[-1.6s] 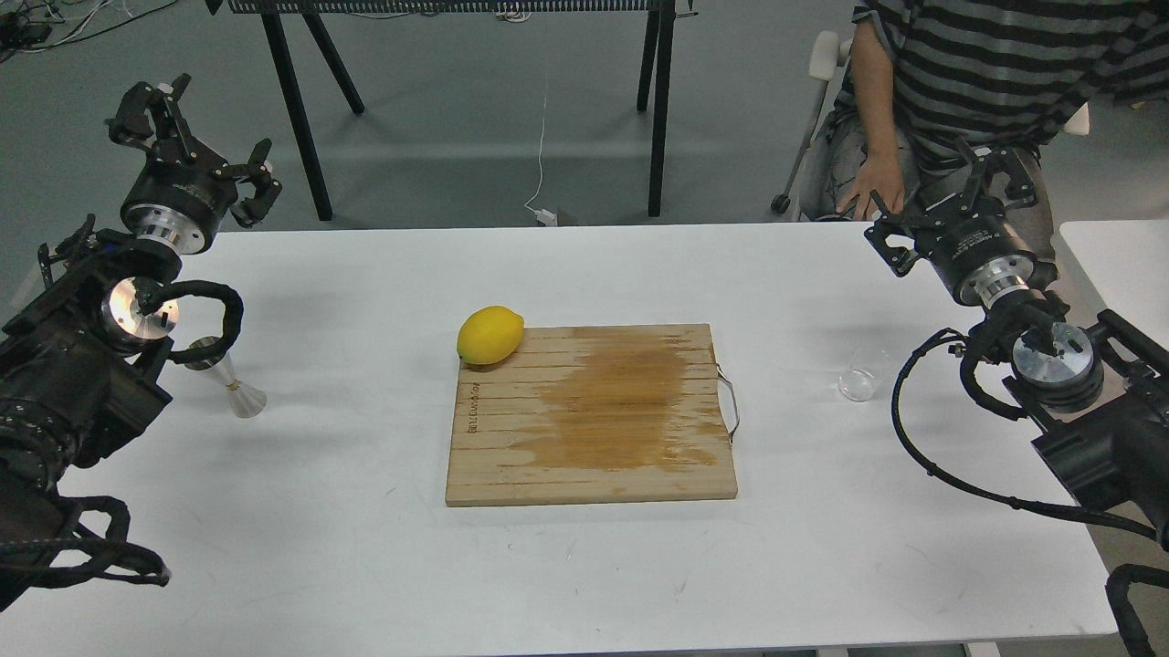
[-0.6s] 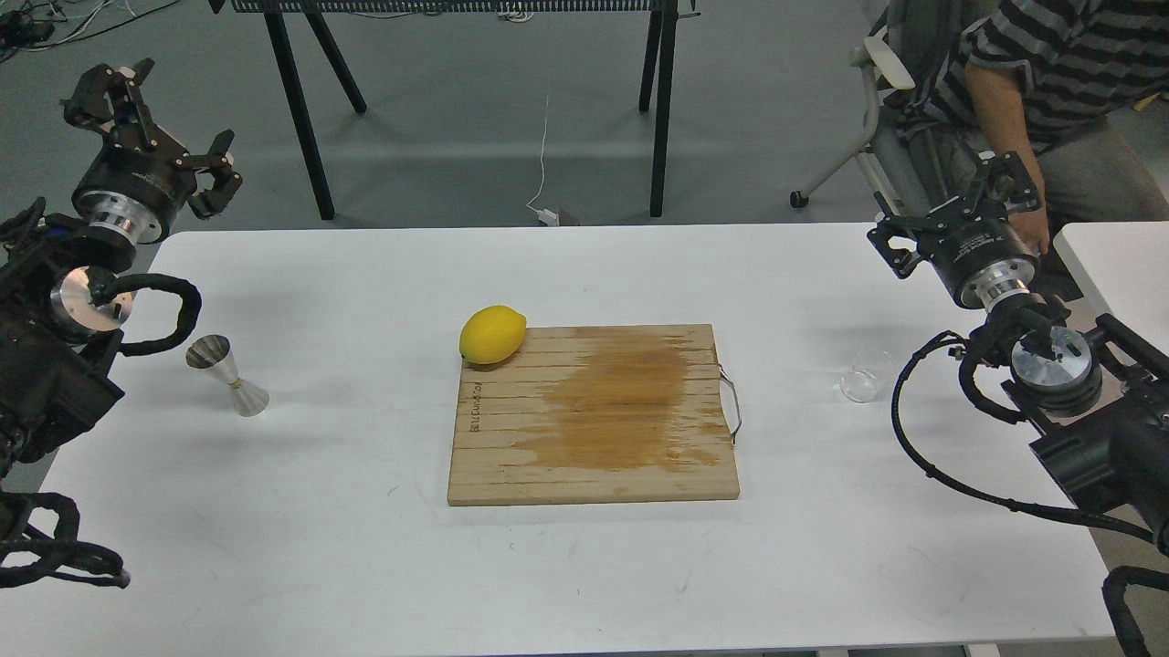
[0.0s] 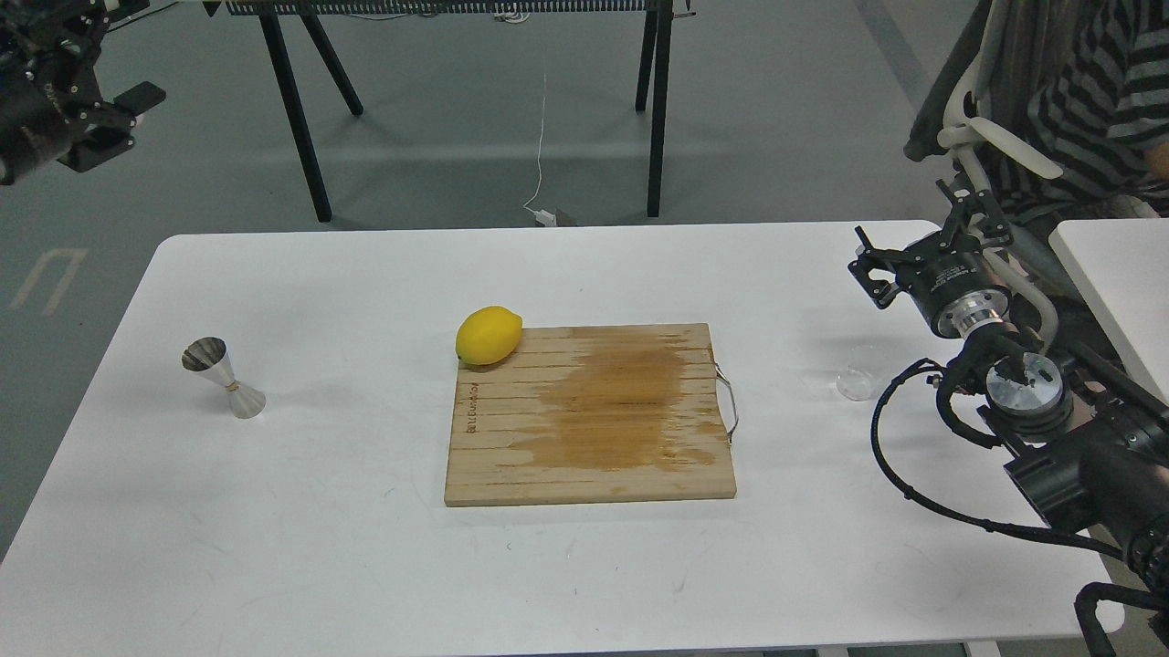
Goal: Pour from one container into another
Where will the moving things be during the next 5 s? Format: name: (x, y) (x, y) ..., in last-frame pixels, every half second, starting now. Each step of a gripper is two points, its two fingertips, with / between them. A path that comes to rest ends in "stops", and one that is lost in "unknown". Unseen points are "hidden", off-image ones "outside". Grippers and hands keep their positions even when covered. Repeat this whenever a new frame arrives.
steel jigger: (225, 376) (225, 376) (225, 376) (225, 376) (225, 376) (224, 376) (217, 368) (175, 242) (295, 228) (447, 285) (600, 341)
robot's left gripper: (130, 11)/(142, 93) (107, 211)/(68, 264) (131, 340)/(58, 353) (244, 409)/(178, 403) (270, 374)/(203, 374) (258, 365)/(213, 367) (234, 372)/(234, 372) (179, 254)/(179, 254) (441, 245)/(441, 245) (650, 335)/(650, 335) (653, 360)/(652, 360)
robot's right gripper: (939, 185)/(864, 227) (909, 193)/(837, 234) (915, 191)/(843, 233) (919, 193)/(846, 234) (918, 193)/(846, 234) (919, 194)/(846, 236) (918, 192)/(845, 234) (918, 187)/(846, 229) (950, 176)/(875, 219) (996, 170)/(917, 213) (1002, 163)/(922, 206)

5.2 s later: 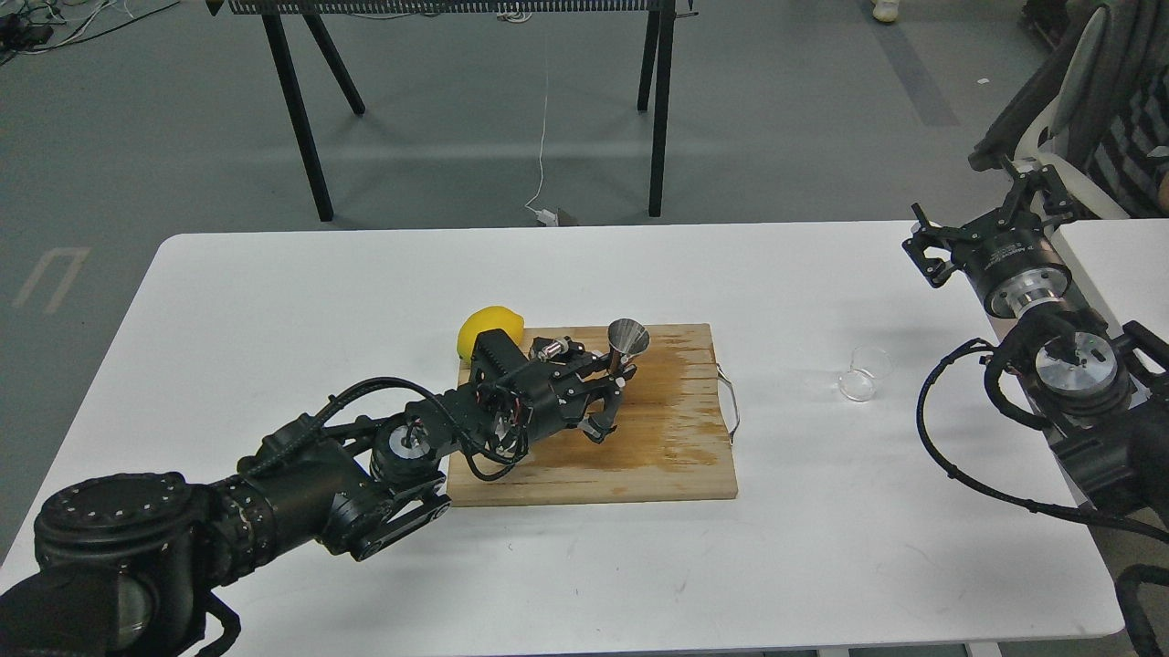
steel jigger: (621, 358) (618, 376) (609, 386) stops
robot's left gripper: (628, 369)/(628, 368) (636, 402)/(616, 377) (646, 421)/(603, 365) (645, 417)/(602, 362) (650, 426)/(608, 370) (649, 425)/(607, 370) (609, 415)/(567, 362) (541, 383)/(496, 336) (383, 240)/(327, 243) (194, 79)/(214, 151) (143, 79)/(207, 148)
robot's right gripper: (1003, 160)/(922, 204) (1002, 156)/(921, 200) (1001, 156)/(921, 200) (1003, 150)/(922, 194) (1005, 147)/(924, 191) (1005, 147)/(923, 191) (1005, 146)/(924, 190) (1003, 139)/(921, 184) (1003, 138)/(921, 183) (995, 127)/(913, 174) (1009, 110)/(924, 159)

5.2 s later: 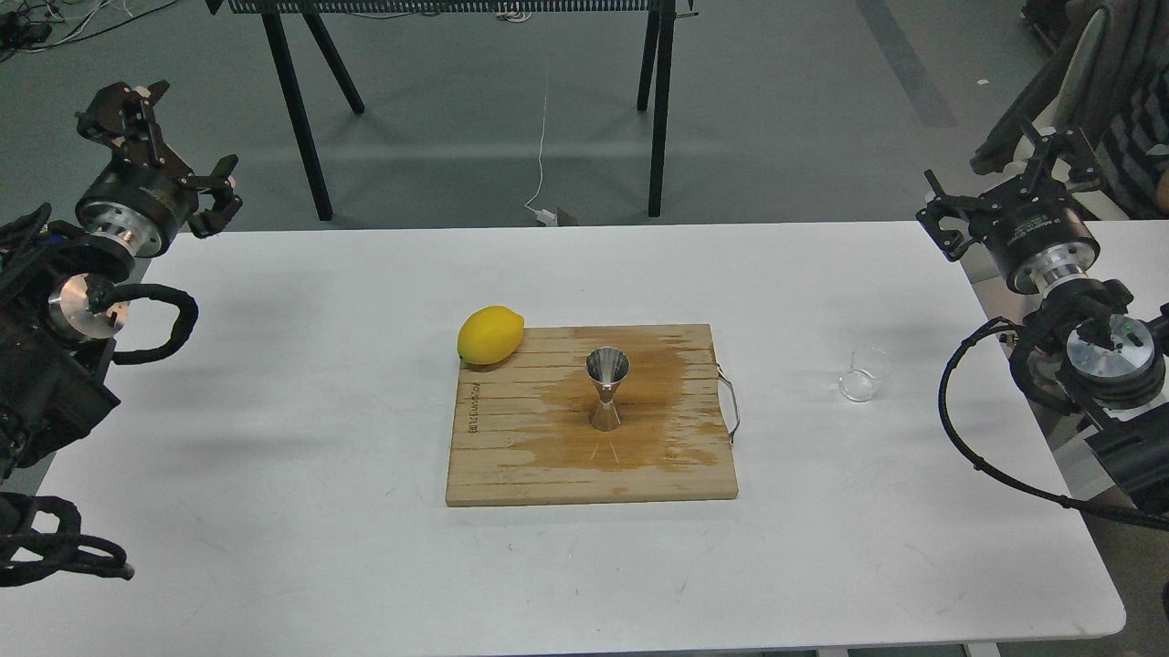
small clear glass cup: (862, 374) (862, 374) (862, 374) (862, 374) (862, 374) (862, 374) (862, 374) (862, 374) (848, 359) (835, 348) (835, 347)
robot's left gripper: (167, 89)/(229, 156) (183, 90)/(244, 157) (175, 85)/(237, 153) (170, 87)/(232, 155) (169, 79)/(232, 148) (169, 81)/(232, 149) (165, 78)/(229, 146) (150, 74)/(216, 142) stops
robot's right gripper: (1023, 124)/(936, 171) (1073, 153)/(978, 209) (1108, 327)/(1007, 358) (1053, 377)/(959, 395) (958, 359)/(878, 366) (904, 379)/(832, 384) (896, 384)/(832, 390) (886, 376)/(839, 380) (861, 368)/(850, 369) (886, 363)/(819, 372) (887, 364)/(817, 373)

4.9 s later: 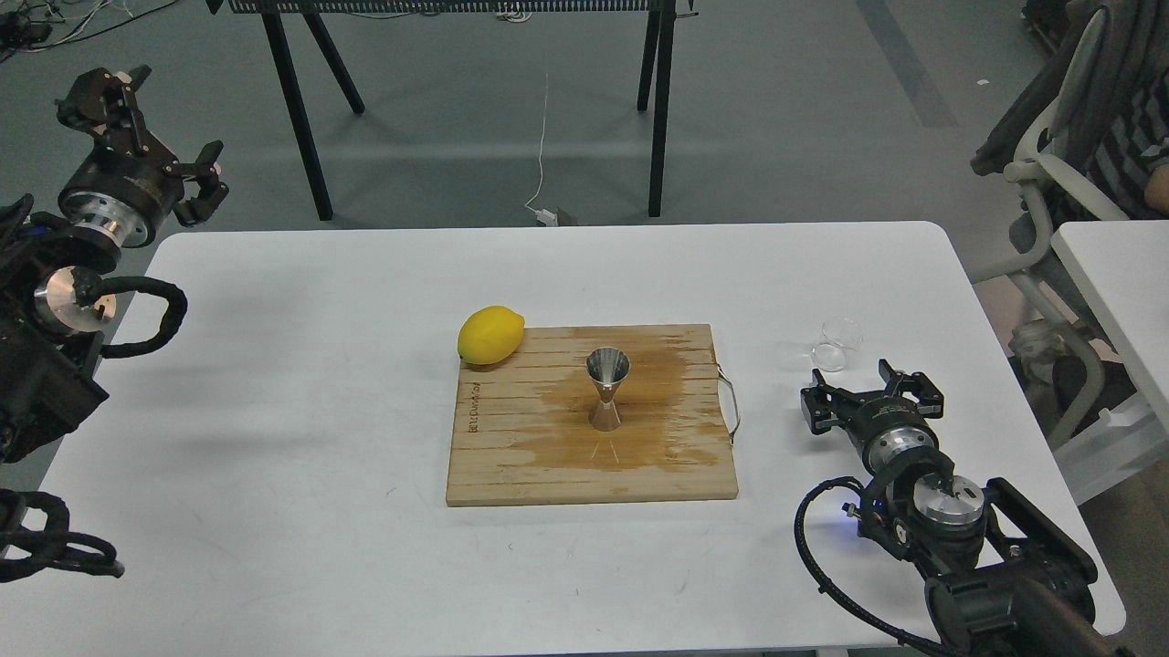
small clear glass cup: (835, 347) (835, 347) (835, 347) (836, 346) (838, 344) (836, 336) (803, 310) (741, 269) (678, 254) (647, 293) (646, 319)
robot's left gripper: (147, 73)/(213, 142) (150, 72)/(216, 141) (151, 70)/(217, 139) (148, 69)/(215, 138) (149, 69)/(215, 138) (143, 69)/(210, 138) (144, 69)/(211, 138) (140, 67)/(208, 136) (139, 67)/(207, 136) (125, 64)/(194, 134) (116, 63)/(186, 133)
robot's right gripper: (887, 366)/(818, 375) (891, 347)/(822, 357) (875, 332)/(809, 342) (869, 340)/(805, 351) (861, 332)/(819, 339) (848, 328)/(826, 332) (814, 295)/(791, 300) (745, 246)/(721, 257) (671, 231)/(652, 252) (649, 270)/(636, 297) (645, 300)/(637, 327)

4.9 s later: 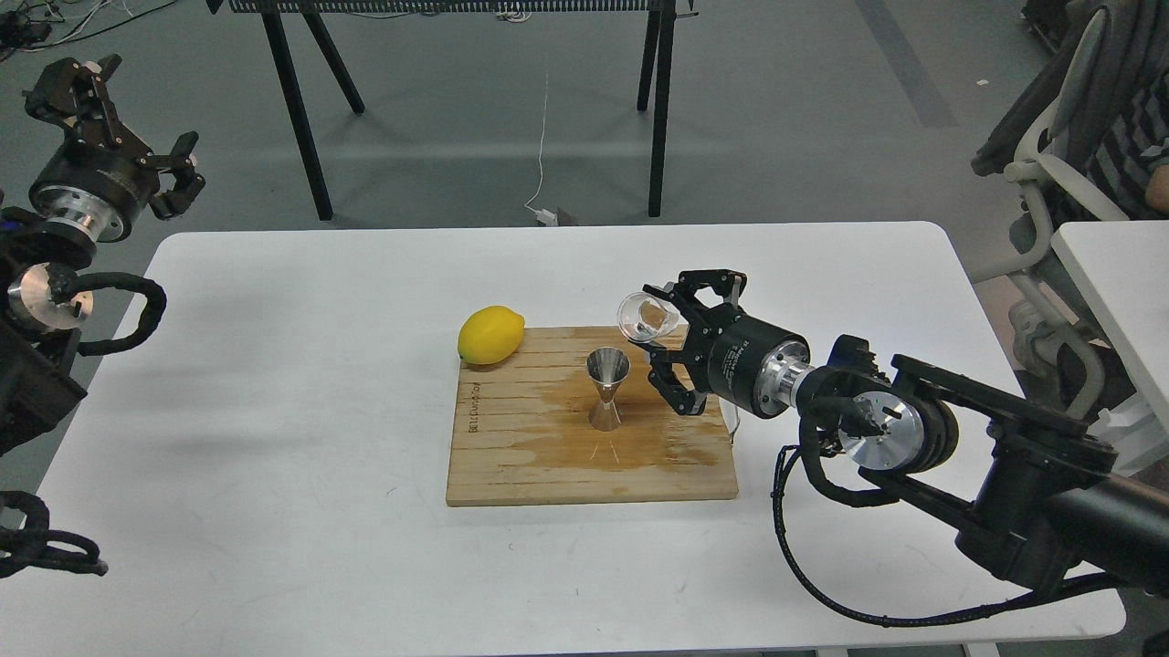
small clear glass cup: (647, 318) (643, 327) (636, 325) (631, 329) (630, 334) (629, 333) (626, 335) (628, 327) (619, 330) stops
robot's left gripper: (118, 63)/(188, 133) (114, 62)/(184, 132) (113, 61)/(184, 131) (108, 60)/(179, 130) (107, 60)/(178, 130) (97, 56)/(170, 127) (96, 56)/(168, 127) stops
robot's right gripper: (647, 295)/(638, 322) (642, 305)/(636, 332) (633, 300)/(631, 327) (625, 300)/(626, 326) (625, 307)/(628, 332) (624, 305)/(628, 330) (618, 306)/(625, 329) (621, 300)/(631, 321) (612, 304)/(622, 324) stops

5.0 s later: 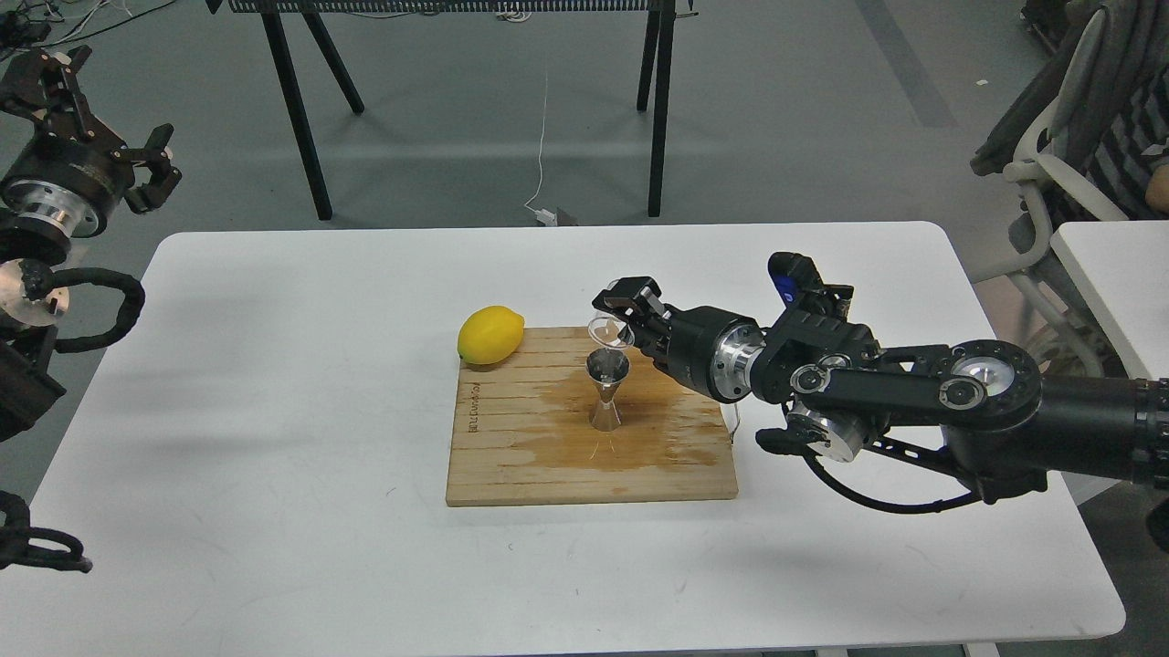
small clear glass cup: (614, 328) (613, 331) (612, 332) (634, 322) (757, 288) (880, 253) (910, 304) (912, 356) (896, 363) (887, 368) (886, 370)
robot's left gripper: (87, 54)/(161, 125) (83, 53)/(157, 124) (83, 53)/(158, 124) (82, 53)/(156, 124) (78, 52)/(153, 124) (73, 45)/(148, 118) (62, 41)/(139, 114) stops
robot's right gripper: (604, 304)/(617, 322) (605, 312)/(619, 328) (603, 311)/(617, 327) (605, 299)/(618, 316) (680, 226)/(673, 253) (897, 222)/(868, 233) (935, 314)/(907, 313) (922, 349)/(895, 345) (913, 356)/(883, 352) (911, 365)/(855, 360) (916, 363)/(851, 358)

